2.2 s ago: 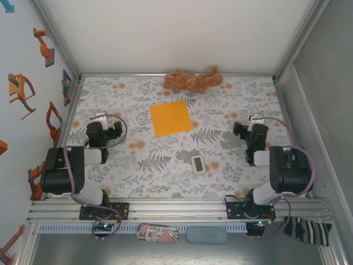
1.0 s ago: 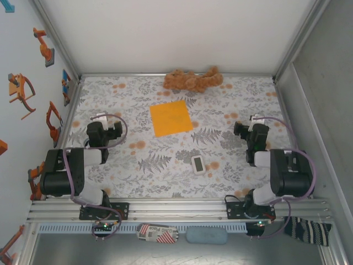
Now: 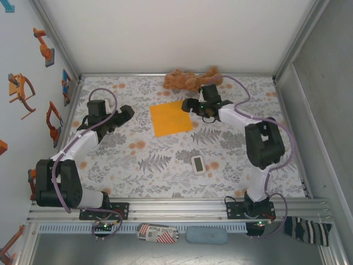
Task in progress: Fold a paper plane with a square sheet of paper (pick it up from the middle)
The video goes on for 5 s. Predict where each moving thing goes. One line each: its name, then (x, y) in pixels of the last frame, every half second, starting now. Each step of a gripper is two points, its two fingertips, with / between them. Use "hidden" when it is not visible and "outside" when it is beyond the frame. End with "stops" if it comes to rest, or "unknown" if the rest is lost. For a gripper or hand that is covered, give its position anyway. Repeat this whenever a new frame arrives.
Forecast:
orange square paper sheet: (171, 118) (172, 126) (172, 133) (173, 141) (173, 141) (173, 141) (171, 139) (169, 136) (167, 135) (167, 132) (167, 117)
robot's left gripper: (119, 121)/(132, 112) (124, 123)/(136, 114) (129, 127)/(141, 118) (147, 132)/(160, 125) (155, 134)/(169, 128) (156, 136)/(169, 131) (155, 137)/(170, 131) (155, 136)/(169, 130) (155, 137)/(170, 132) (157, 137)/(165, 135) (158, 119)/(162, 117)
robot's right gripper: (184, 106)/(198, 110) (171, 105)/(183, 109) (175, 113)/(187, 118) (179, 128)/(190, 135) (186, 131)/(192, 134) (185, 136)/(191, 139) (183, 135)/(189, 137) (176, 132)/(181, 134) (172, 132)/(177, 134) (173, 132)/(177, 135) (182, 115)/(188, 120)

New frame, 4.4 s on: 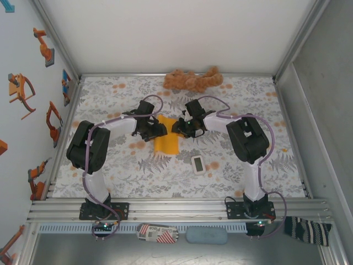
orange square paper sheet: (167, 135) (167, 120) (168, 105) (171, 100) (177, 101) (182, 103) (181, 113) (177, 125) (175, 132) stops
robot's left gripper: (156, 137)/(165, 135) (158, 125)/(163, 123) (162, 104)/(165, 101) (163, 98)/(164, 95) (160, 104)/(162, 100) (143, 112)/(153, 102) (134, 122)/(145, 113) (141, 131)/(152, 121) (154, 134)/(166, 126) (163, 135)/(173, 131) (166, 134)/(174, 132)
robot's right gripper: (172, 132)/(176, 134) (183, 119)/(188, 123) (174, 100)/(180, 107) (171, 92)/(173, 97) (174, 97)/(175, 98) (188, 96)/(188, 96) (197, 101)/(197, 101) (173, 118)/(173, 118) (176, 126)/(176, 126) (180, 129)/(180, 129) (180, 131)/(181, 131)

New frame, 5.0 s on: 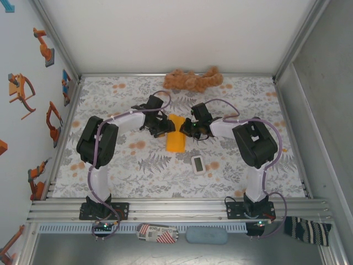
robot's right gripper: (180, 131)/(181, 131) (184, 131)/(186, 133) (192, 129)/(194, 130) (192, 129)/(194, 131) (196, 130)/(197, 131) (197, 129)/(198, 130) (194, 130)/(196, 131) (191, 131)/(192, 132) (183, 132)/(183, 133) (182, 135)/(182, 135) (182, 137)/(183, 137)

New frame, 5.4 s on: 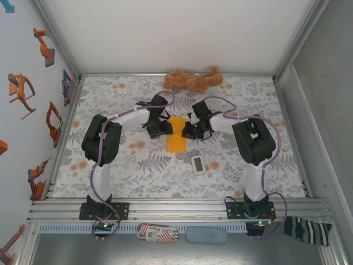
robot's left gripper: (160, 136)/(170, 134) (174, 127)/(177, 126) (178, 135)/(179, 135) (175, 137)/(175, 137) (161, 139)/(162, 138) (179, 134)/(179, 133) (163, 130)/(164, 130) (179, 129)/(180, 129) (166, 125)/(166, 124) (174, 123)/(174, 123) (172, 121)/(172, 121)

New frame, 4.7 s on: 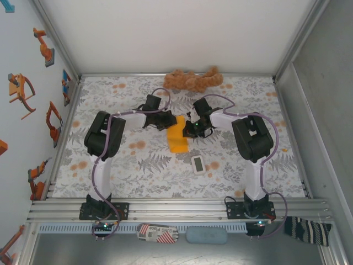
robot's left gripper: (177, 124)/(178, 123) (169, 118)/(169, 118) (163, 115)/(164, 114) (179, 134)/(180, 134) (176, 140)/(176, 140) (163, 140)/(164, 139) (177, 140)/(178, 140) (165, 152)/(165, 151) (178, 142)/(178, 142) (171, 153)/(172, 153) (165, 146)/(166, 145)

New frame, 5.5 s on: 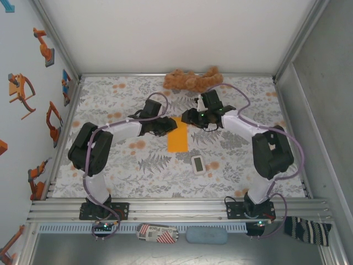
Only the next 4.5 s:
robot's right gripper: (182, 120)/(189, 123) (189, 130)/(196, 134) (188, 139)/(194, 142) (186, 143)/(191, 146) (185, 144)/(189, 146) (183, 142)/(187, 144) (180, 137)/(186, 140) (181, 136)/(185, 139) (184, 140)/(186, 141) (186, 142)/(186, 142)

